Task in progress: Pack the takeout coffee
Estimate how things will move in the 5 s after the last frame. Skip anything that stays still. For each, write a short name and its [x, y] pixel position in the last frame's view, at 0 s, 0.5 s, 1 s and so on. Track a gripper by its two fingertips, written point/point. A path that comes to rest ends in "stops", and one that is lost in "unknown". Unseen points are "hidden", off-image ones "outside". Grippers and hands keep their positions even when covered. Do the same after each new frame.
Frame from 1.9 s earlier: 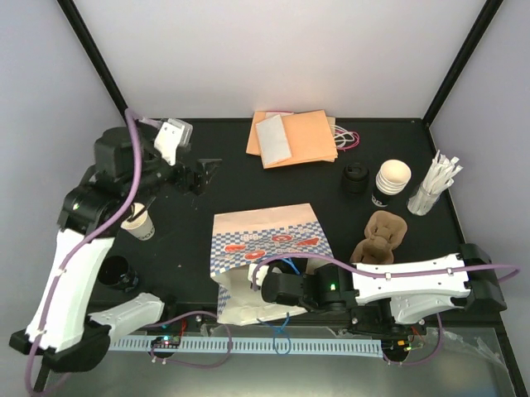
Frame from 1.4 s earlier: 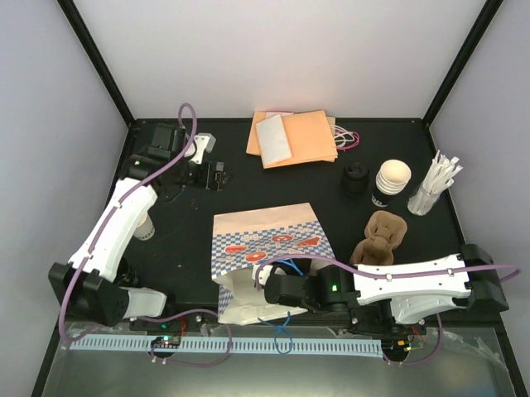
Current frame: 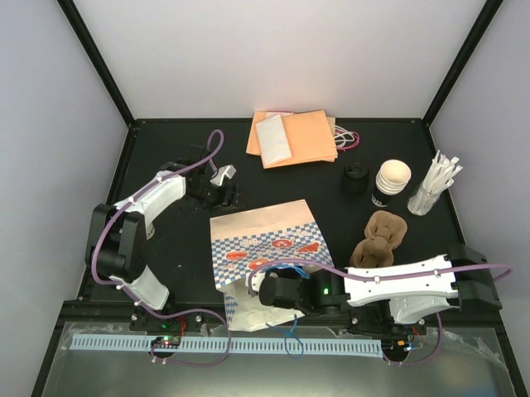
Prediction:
blue checkered paper bag: [268, 264] [269, 261] [269, 260] [269, 258] [269, 255] [270, 256] [272, 255] [275, 252] [276, 252] [278, 254] [280, 255]
robot's left gripper: [231, 208]/[247, 205] [233, 207]/[248, 204] [236, 196]/[251, 193] [247, 196]/[261, 193] [257, 201]/[268, 197] [263, 205]/[273, 201] [264, 208]/[274, 204] [265, 209]/[274, 205] [265, 209]/[274, 205] [266, 211]/[275, 207] [270, 212]/[279, 208]
robot's right gripper: [269, 280]/[271, 256] [274, 273]/[277, 250] [280, 270]/[283, 248] [282, 266]/[287, 244] [278, 259]/[284, 237] [277, 259]/[283, 238] [277, 257]/[286, 236] [279, 250]/[291, 232] [278, 248]/[294, 233] [279, 246]/[299, 235] [282, 246]/[304, 239]

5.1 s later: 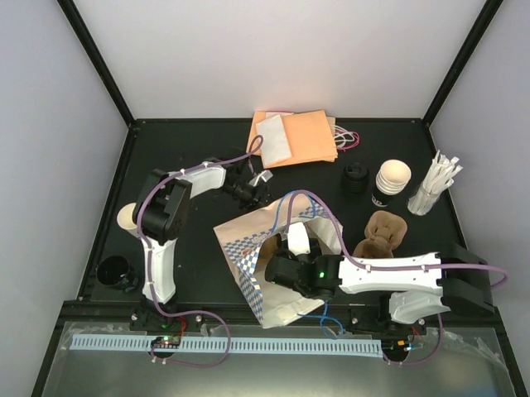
blue checkered paper bag: [281, 256] [282, 257] [282, 258] [282, 258] [282, 258] [285, 258] [280, 253] [277, 250] [269, 242] [260, 232] [253, 223]
brown pulp cup carrier: [277, 244] hidden hidden hidden hidden hidden [274, 247] [271, 247] [264, 241] [258, 235] [255, 234]
robot's left gripper: [271, 213]/[280, 209] [272, 214]/[281, 210] [273, 215]/[282, 211] [273, 215]/[282, 211] [273, 215]/[282, 211] [273, 216]/[283, 212] [259, 208]/[277, 201] [238, 189]/[259, 185] [222, 188]/[244, 185] [222, 222]/[240, 217] [220, 221]/[239, 215]
robot's right gripper: [282, 247]/[304, 240] [283, 245]/[305, 241] [284, 243]/[306, 240] [282, 242]/[305, 240] [284, 241]/[306, 239] [284, 240]/[306, 236] [281, 238]/[303, 232] [281, 239]/[302, 230] [268, 230]/[287, 219] [259, 228]/[278, 216] [255, 224]/[274, 211]

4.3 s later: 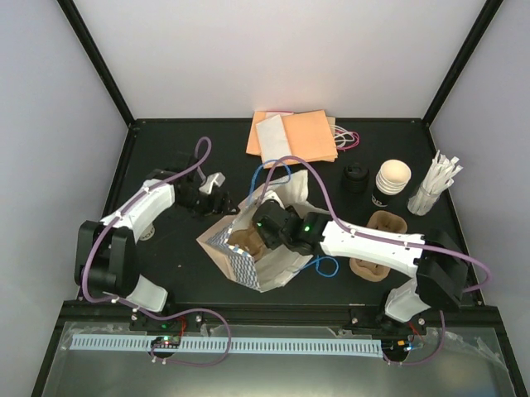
blue checkered paper bag: [262, 235] [257, 227] [245, 217] [243, 217] [240, 216] [240, 215] [240, 215] [241, 214] [241, 211] [238, 200] [236, 191]
brown pulp cup carrier: [259, 237] [256, 232] [252, 236] [249, 235] [247, 231] [247, 229] [247, 229] [247, 229] [246, 228] [240, 221] hidden
coffee cup with black lid: hidden hidden [272, 225] [268, 221] [262, 215] [259, 212] [259, 211] [259, 210] [259, 209] [257, 205] hidden
robot's left gripper: [221, 217]/[239, 213] [223, 223]/[241, 218] [213, 204]/[235, 199] [192, 180]/[219, 178] [180, 169]/[208, 172] [184, 174]/[211, 181] [192, 176]/[215, 182] [208, 174]/[219, 178] [211, 173]/[212, 173] [211, 160]/[211, 160] [204, 151]/[204, 151]
robot's right gripper: [264, 228]/[282, 216] [256, 225]/[274, 213] [243, 214]/[270, 193] [243, 215]/[270, 193] [242, 203]/[269, 180] [242, 188]/[271, 164] [247, 153]/[283, 133] [269, 129]/[308, 116] [314, 134]/[355, 130] [304, 153]/[339, 139] [308, 147]/[343, 134]

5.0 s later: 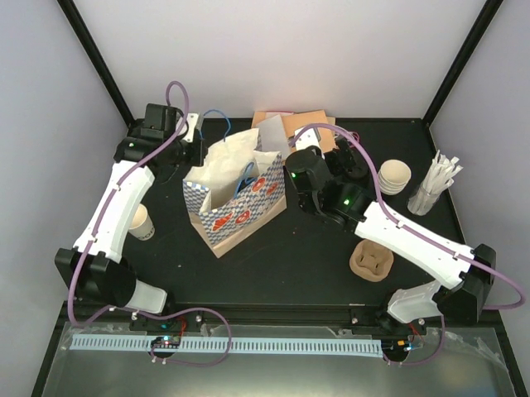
blue checkered paper bag: [236, 191] [228, 186] stops
robot's left gripper: [205, 152]/[205, 152] [193, 147]/[194, 147] [182, 146]/[201, 146] [174, 142]/[201, 144] [178, 147]/[205, 153] [182, 147]/[207, 153] [179, 147]/[205, 154] [174, 167]/[200, 177] [171, 184]/[198, 188] [175, 207]/[202, 204] [169, 215]/[186, 210]
robot's right gripper: [307, 147]/[343, 134] [309, 148]/[345, 136] [312, 149]/[348, 137] [310, 155]/[345, 141] [309, 167]/[342, 150] [307, 177]/[336, 161] [312, 185]/[346, 169] [308, 191]/[344, 174] [290, 181]/[318, 166] [277, 164]/[301, 152] [289, 175]/[313, 163]

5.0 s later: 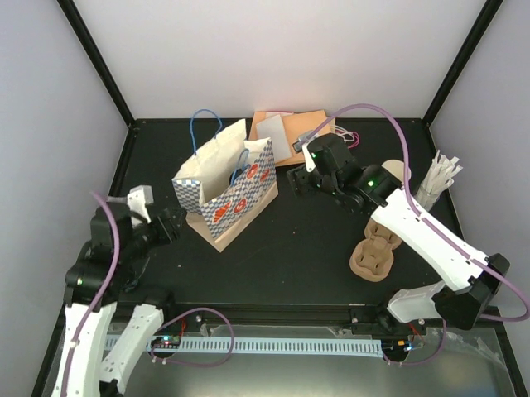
blue checkered paper bag: [226, 184] [226, 184] [226, 184] [226, 184] [229, 182] [241, 170] [244, 166] stops
flat orange paper bags: [294, 139] [294, 139] [294, 139] [294, 139] [295, 139] [298, 137] [304, 134] stops
robot's left gripper: [169, 215]/[185, 210] [182, 231]/[183, 230] [198, 243]/[198, 243] [203, 240]/[203, 239] [208, 235]/[209, 235] [220, 217]/[220, 217] [211, 203]/[212, 203] [180, 201]/[190, 197] [162, 206]/[193, 196] [136, 218]/[162, 202] [128, 212]/[157, 198]
robot's right gripper: [289, 175]/[313, 163] [294, 183]/[317, 171] [298, 184]/[322, 173] [306, 180]/[331, 169] [309, 179]/[335, 169] [316, 180]/[342, 173] [328, 187]/[355, 184] [333, 180]/[367, 181] [331, 179]/[365, 181] [333, 192]/[366, 193] [329, 194]/[361, 194]

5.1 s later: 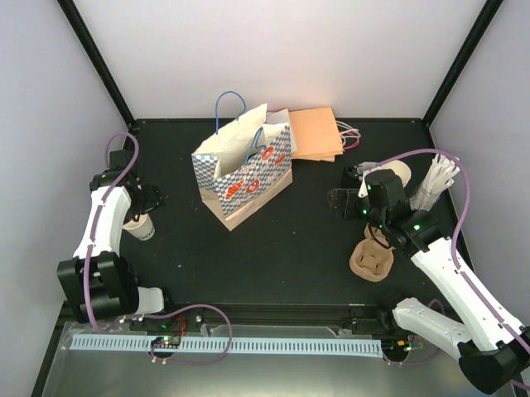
white paper cup: [137, 222] [137, 222] [138, 223] [150, 228] [180, 237] [222, 239] [258, 228] [266, 228] [266, 228] [265, 232] [263, 234]
robot's left gripper: [130, 217]/[157, 204] [136, 218]/[154, 210] [147, 216]/[149, 215] [155, 215]/[156, 215] [189, 233]/[189, 233] [235, 234]/[236, 234] [271, 226]/[272, 227] [277, 227]/[278, 228] [278, 227]/[279, 227] [275, 232]/[278, 233] [270, 230]/[285, 238]

